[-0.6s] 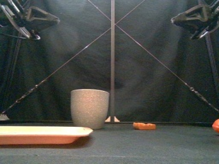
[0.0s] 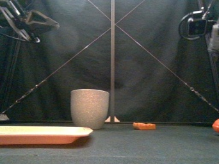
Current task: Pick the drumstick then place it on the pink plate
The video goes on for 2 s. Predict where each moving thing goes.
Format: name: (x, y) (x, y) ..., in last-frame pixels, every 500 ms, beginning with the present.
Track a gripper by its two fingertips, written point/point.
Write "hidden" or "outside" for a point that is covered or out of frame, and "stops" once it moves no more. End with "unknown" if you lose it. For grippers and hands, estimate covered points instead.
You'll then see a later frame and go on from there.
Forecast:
left gripper: (59, 26)/(58, 26) (58, 30)/(56, 29) (57, 33)/(56, 33) (57, 36)/(55, 37) (54, 42)/(53, 43)

